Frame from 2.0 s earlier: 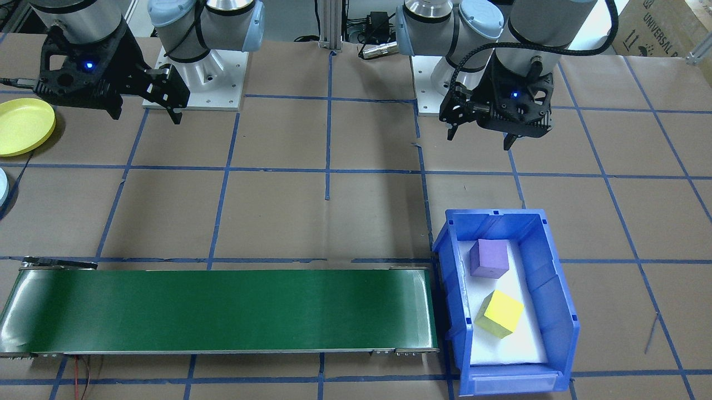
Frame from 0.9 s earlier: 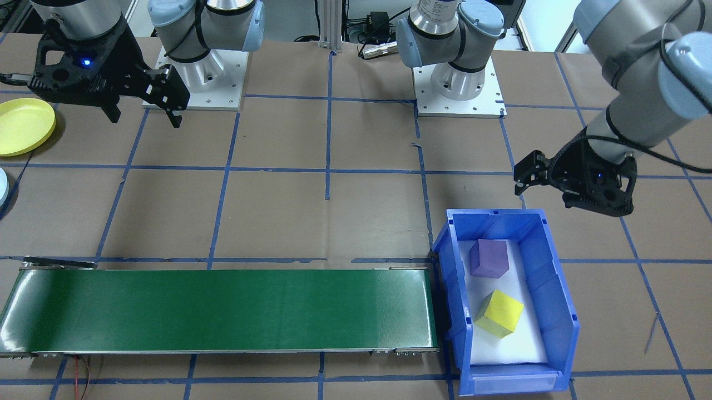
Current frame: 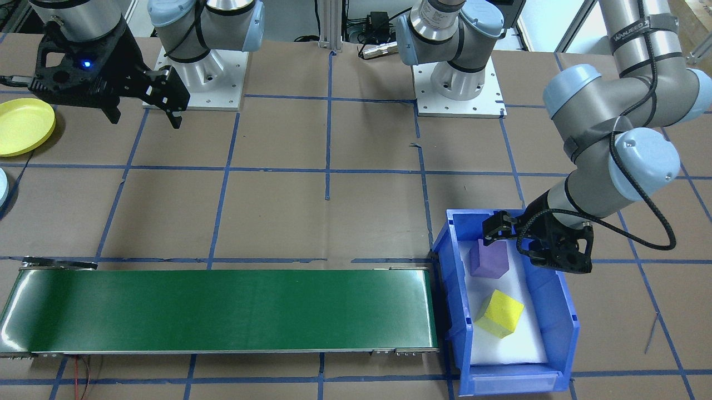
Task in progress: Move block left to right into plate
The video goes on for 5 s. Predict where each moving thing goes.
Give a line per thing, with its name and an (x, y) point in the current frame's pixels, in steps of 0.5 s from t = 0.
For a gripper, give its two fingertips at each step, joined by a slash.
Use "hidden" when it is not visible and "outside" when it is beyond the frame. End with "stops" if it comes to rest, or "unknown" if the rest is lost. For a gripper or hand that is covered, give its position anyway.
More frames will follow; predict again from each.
purple cube: (488, 258) (497, 260) (505, 262) (509, 266) (475, 288) (443, 307) (422, 305) (401, 304) (380, 303) (362, 303) (344, 303)
left gripper: (177, 128)/(115, 122) (178, 129)/(116, 123) (178, 129)/(117, 124) (179, 130)/(118, 124) (180, 130)/(119, 124) (180, 130)/(119, 124) (180, 130)/(119, 125) (180, 130)/(119, 125) (177, 132)/(115, 127) (161, 140)/(100, 134) (143, 164)/(87, 160)
right gripper: (486, 244)/(533, 262) (488, 247)/(534, 261) (490, 249)/(535, 261) (487, 254)/(532, 262) (454, 275)/(499, 282) (424, 293)/(470, 298) (426, 286)/(473, 292) (427, 279)/(476, 287) (440, 278)/(490, 287) (487, 300)/(541, 308) (508, 315)/(559, 317)

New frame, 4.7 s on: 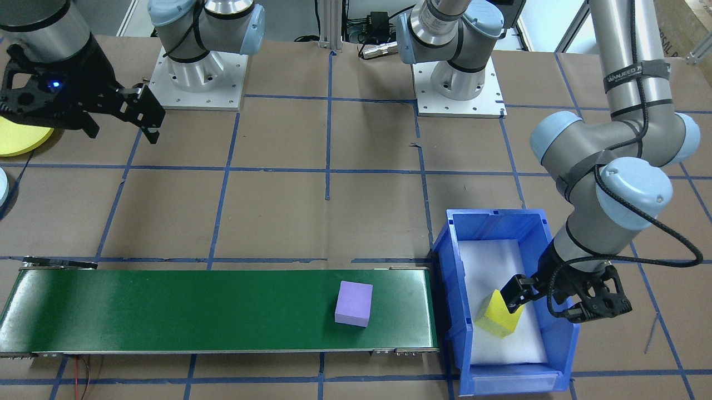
purple cube: (353, 303) (336, 303) (319, 303) (302, 303) (281, 304) (261, 304) (242, 304) (224, 305) (206, 306) (189, 306) (171, 306)
yellow cube: (500, 313) (500, 313) (500, 313) (500, 313) (503, 314) (494, 307) (465, 289) (444, 290) (426, 300) (421, 310) (409, 315)
left gripper: (154, 143)/(92, 138) (133, 183)/(82, 181) (113, 222)/(71, 225) (98, 259)/(63, 266) (114, 274)/(75, 284) (125, 283)/(84, 294) (130, 281)/(90, 292) stops
right gripper: (510, 310)/(565, 318) (506, 319)/(552, 316) (502, 329)/(540, 314) (499, 336)/(529, 312) (502, 330)/(529, 309) (492, 318)/(519, 298) (461, 296)/(493, 278) (437, 296)/(472, 280) (417, 306)/(452, 294) (412, 309)/(452, 303) (425, 289)/(471, 286)

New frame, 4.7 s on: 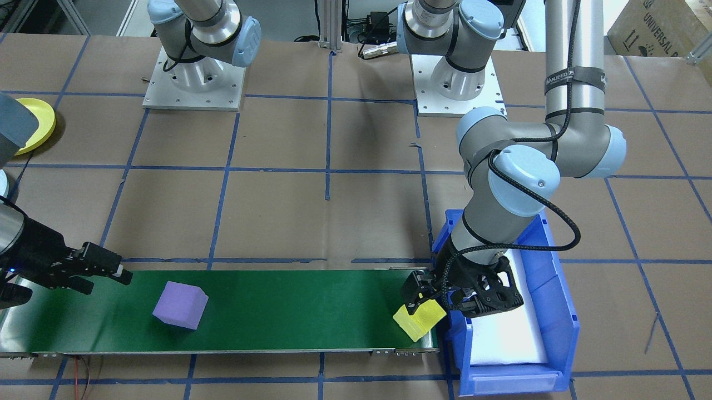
purple cube: (180, 306) (161, 306) (142, 306) (124, 306) (106, 306) (96, 307) hidden hidden hidden hidden hidden
yellow cube: (418, 316) (400, 315) (382, 315) (363, 314) (345, 314) (327, 314) (308, 314) (291, 315) (273, 315) (256, 316) (239, 316)
left gripper: (131, 280)/(91, 291) (130, 286)/(90, 296) (128, 292)/(89, 301) (127, 297)/(89, 305) (125, 302)/(89, 310) (125, 306)/(89, 312) outside outside outside outside (34, 237)/(2, 239)
right gripper: (409, 310)/(453, 307) (440, 269)/(489, 267) (470, 228)/(525, 227) (481, 193)/(539, 194) (483, 160)/(542, 162) (485, 140)/(546, 143) (488, 139)/(549, 141) (490, 139)/(551, 141) (491, 140)/(552, 142) (491, 141)/(552, 143) (489, 144)/(549, 146)

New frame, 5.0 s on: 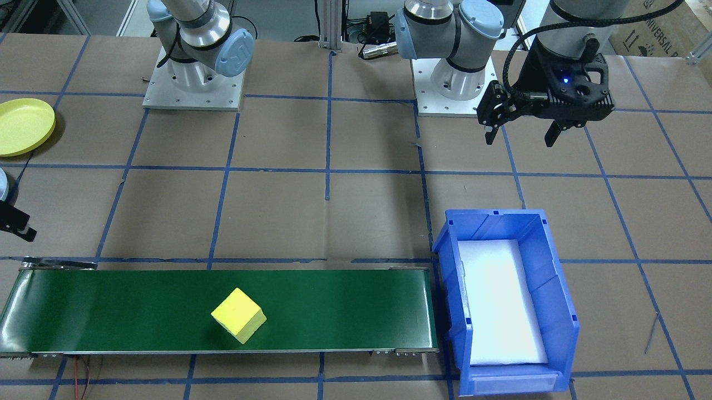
yellow cube: (238, 316) (221, 316) (203, 316) (186, 316) (167, 316) (148, 316) (123, 314) (92, 307) (30, 264) hidden hidden
left gripper: (34, 237)/(2, 239) (72, 260)/(40, 259) (109, 284)/(78, 280) (142, 305)/(112, 298) (145, 311)/(115, 303) (148, 317)/(118, 308) (137, 316)/(106, 307) (116, 308)/(84, 300) (55, 264)/(18, 260) outside outside

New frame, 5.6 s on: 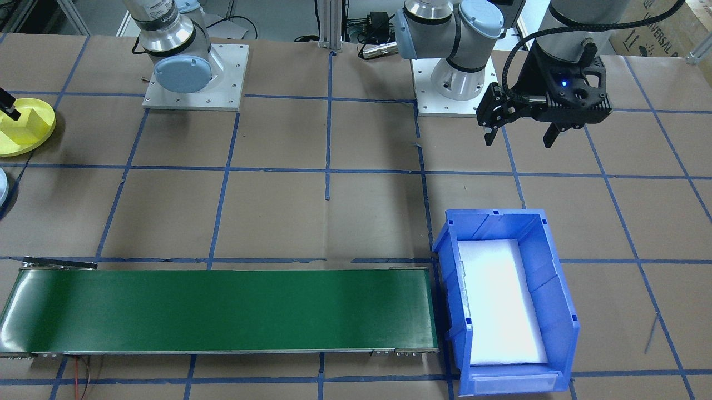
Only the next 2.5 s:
left gripper: (19, 117)/(0, 123) (56, 160)/(19, 161) (95, 188)/(44, 183) (139, 171)/(85, 168) (182, 154)/(125, 152) (208, 143)/(149, 142)

